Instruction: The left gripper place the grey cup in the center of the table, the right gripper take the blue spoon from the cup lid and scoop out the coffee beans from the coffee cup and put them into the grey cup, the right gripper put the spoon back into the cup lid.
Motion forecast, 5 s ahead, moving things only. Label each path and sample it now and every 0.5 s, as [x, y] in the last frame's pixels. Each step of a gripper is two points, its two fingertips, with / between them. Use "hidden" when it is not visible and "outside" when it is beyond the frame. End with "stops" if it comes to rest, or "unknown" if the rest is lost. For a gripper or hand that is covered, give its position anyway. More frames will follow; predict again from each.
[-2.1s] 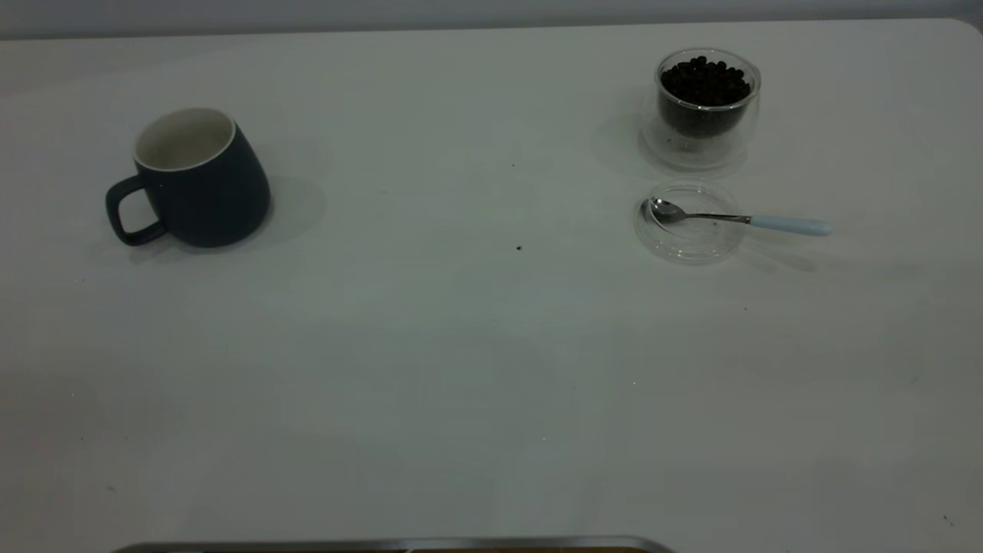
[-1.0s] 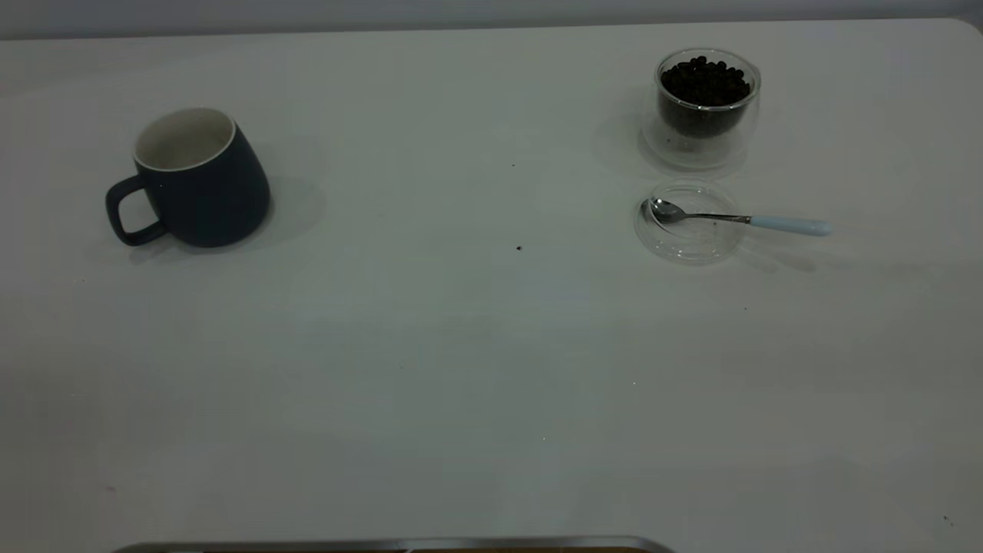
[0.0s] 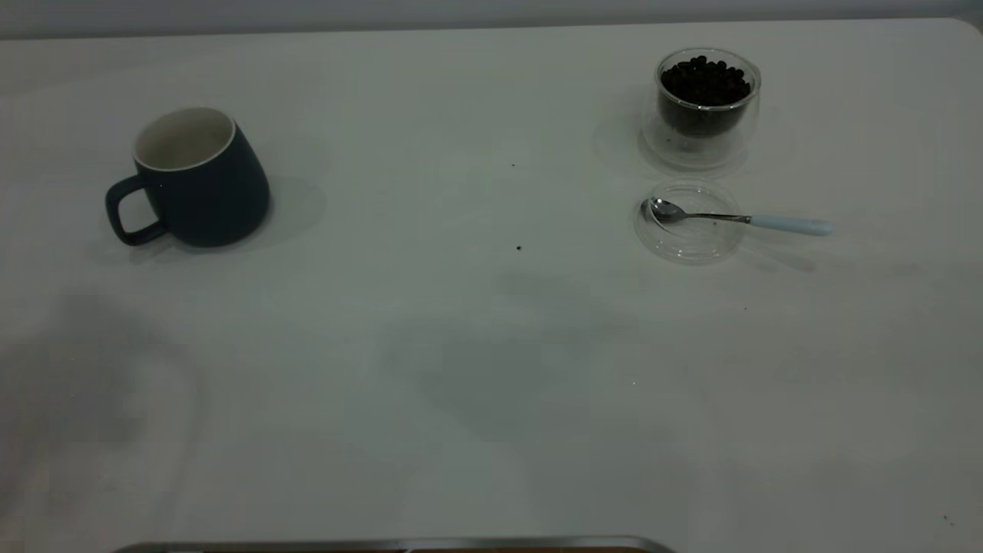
dark grey mug: [195, 178] [195, 178] [211, 176] [239, 171] [284, 165] [410, 152] [456, 151] stops
robot's left gripper: outside outside [42, 77]/[41, 131] [116, 111]/[112, 164] [219, 120]/[219, 173] [362, 101]/[369, 157] [385, 20]/[399, 82] outside outside outside outside

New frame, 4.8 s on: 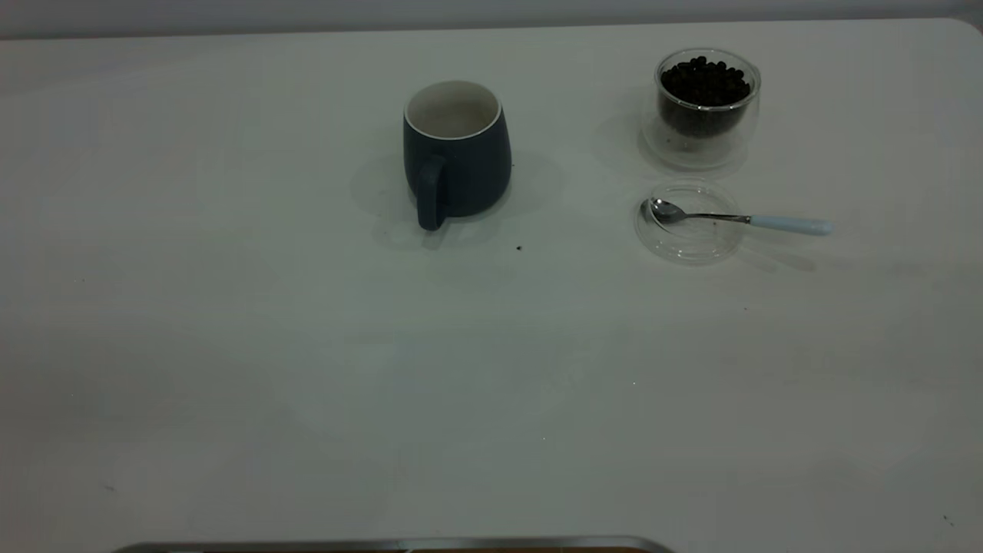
robot's right gripper: outside outside outside outside outside outside outside outside [884, 33]/[947, 113] [842, 125]/[884, 202] [809, 187]/[845, 257]

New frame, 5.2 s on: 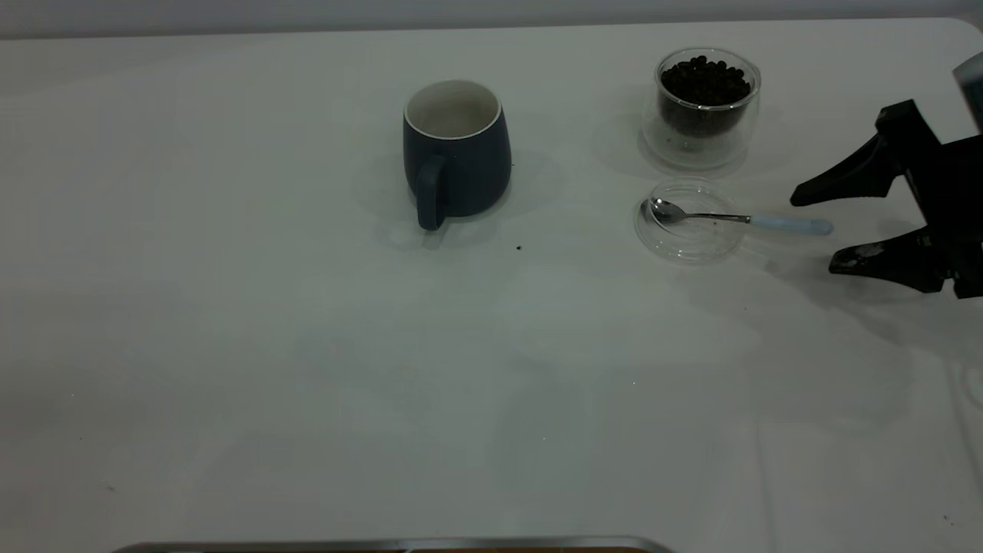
blue-handled spoon: [740, 220] [740, 220] [735, 213] [728, 205] [726, 189] [748, 96] [760, 73] stops
clear cup lid: [690, 223] [690, 223] [686, 220] [682, 218] [672, 219] stops
robot's right gripper: [801, 198]/[835, 265] [779, 194]/[805, 250] [775, 187]/[794, 234] [775, 187]/[784, 212] [788, 193]/[792, 203] [820, 96]/[824, 105] [862, 49]/[869, 55] [825, 66]/[833, 70] [820, 74]/[829, 81] [813, 70]/[820, 78] [803, 88]/[809, 98]

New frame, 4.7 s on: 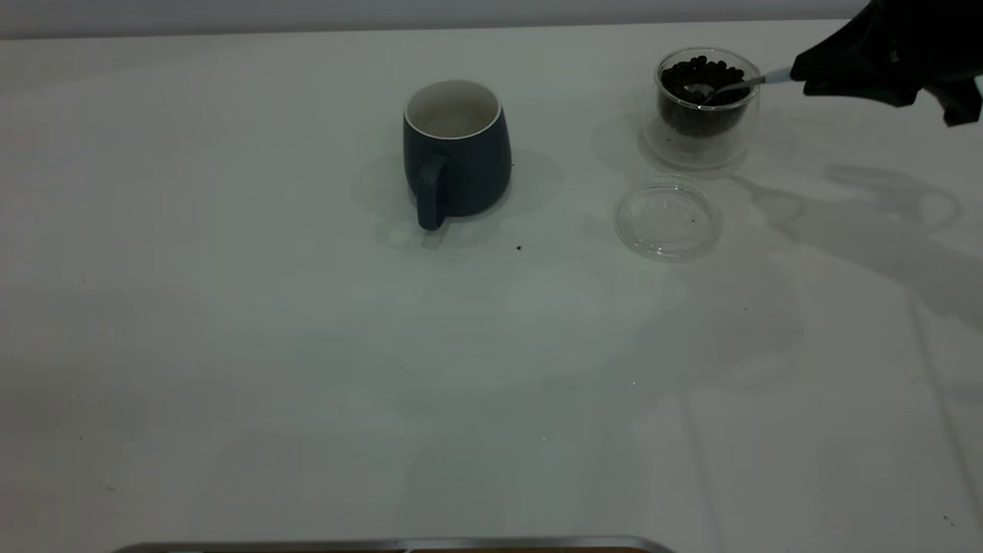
blue-handled spoon: [762, 81] [765, 71] [769, 61] [756, 43] [647, 32] [579, 43] [551, 48] [636, 47] [759, 107] [755, 186] [737, 190]
spoonful of coffee beans: [693, 89] [693, 76] [693, 63] [677, 42] [569, 36] hidden hidden hidden hidden hidden hidden
robot's right gripper: [804, 76]/[811, 86] [814, 92]/[819, 103] [831, 59]/[833, 72] [825, 42]/[826, 55] [711, 36]/[714, 49] [613, 26]/[618, 37] [612, 49]/[618, 49] [690, 4]/[696, 10] [852, 114]/[857, 126] [809, 179]/[814, 190] [771, 189]/[775, 199]

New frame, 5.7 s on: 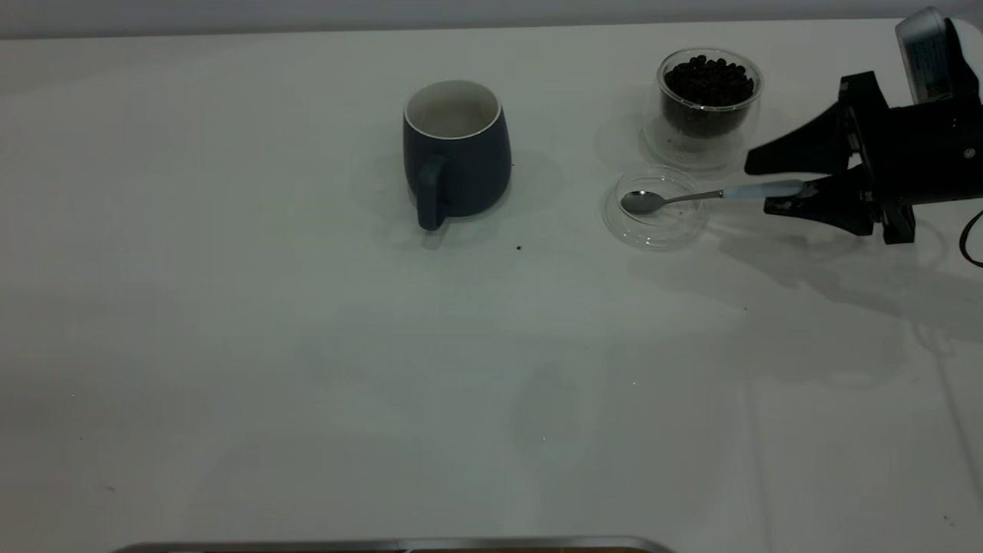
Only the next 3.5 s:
robot's right gripper: [756, 162]/[772, 203] [757, 186]/[788, 243] [822, 123]/[856, 181] outside outside outside outside outside

